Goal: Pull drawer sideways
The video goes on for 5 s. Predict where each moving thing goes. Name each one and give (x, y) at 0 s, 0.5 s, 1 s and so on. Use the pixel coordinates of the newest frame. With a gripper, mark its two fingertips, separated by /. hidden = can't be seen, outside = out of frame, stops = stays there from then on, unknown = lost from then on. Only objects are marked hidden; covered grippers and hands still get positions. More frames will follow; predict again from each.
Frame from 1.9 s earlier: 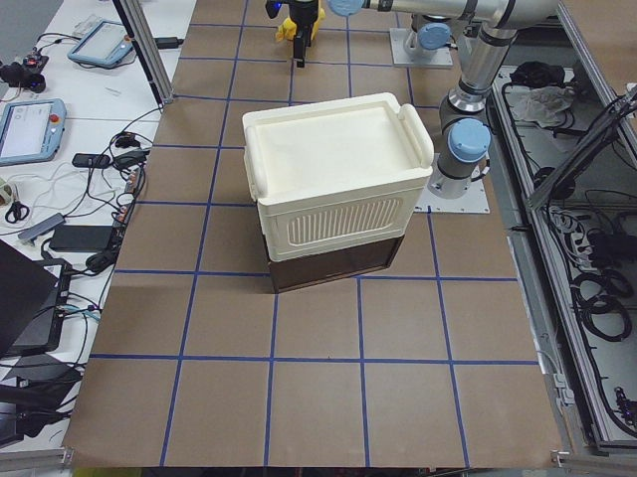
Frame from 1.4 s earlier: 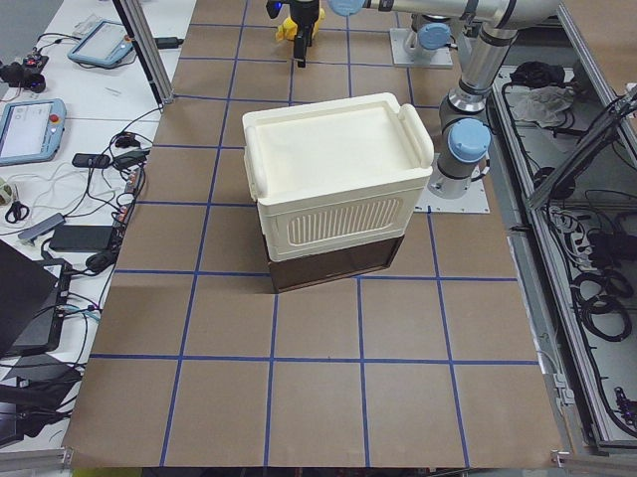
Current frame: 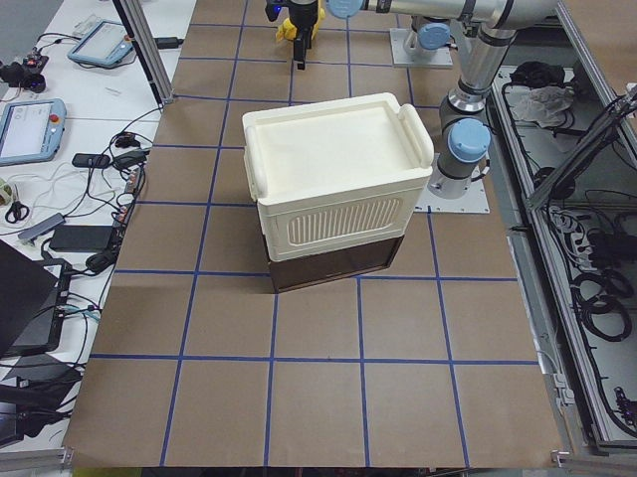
black robot gripper: (301, 70)/(301, 66) (307, 95)/(307, 91) (308, 115)/(308, 110) (305, 130)/(305, 125) (302, 144)/(302, 138) (301, 151)/(301, 144) (300, 161)/(300, 154) stops

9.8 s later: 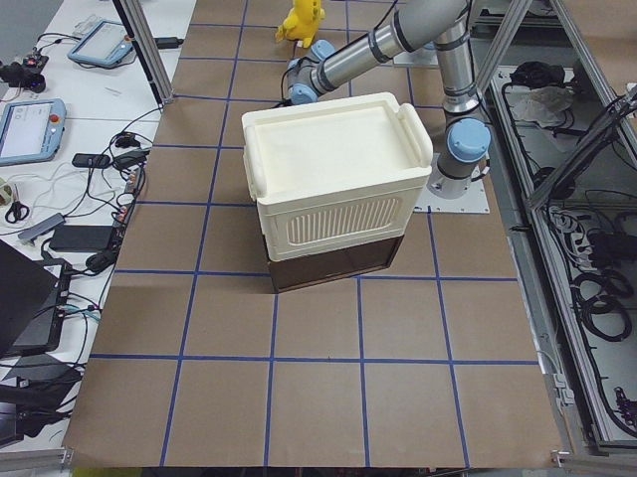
black robot gripper: (301, 148)/(301, 141) (301, 147)/(301, 140) (301, 146)/(301, 139) (301, 145)/(301, 138) (301, 143)/(301, 136) (301, 141)/(301, 134) (301, 135)/(301, 128) (299, 123)/(299, 116) (298, 111)/(297, 105) (298, 96)/(297, 90) (298, 82)/(298, 77)

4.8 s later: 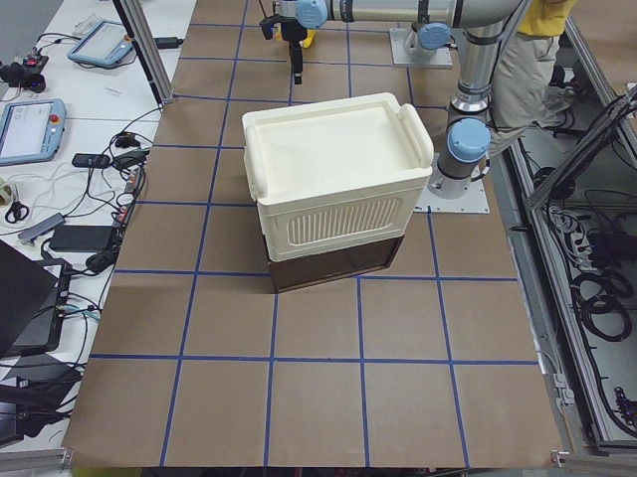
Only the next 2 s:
black robot gripper: (298, 84)/(298, 80) (298, 77)/(298, 73) (298, 72)/(298, 68) stops

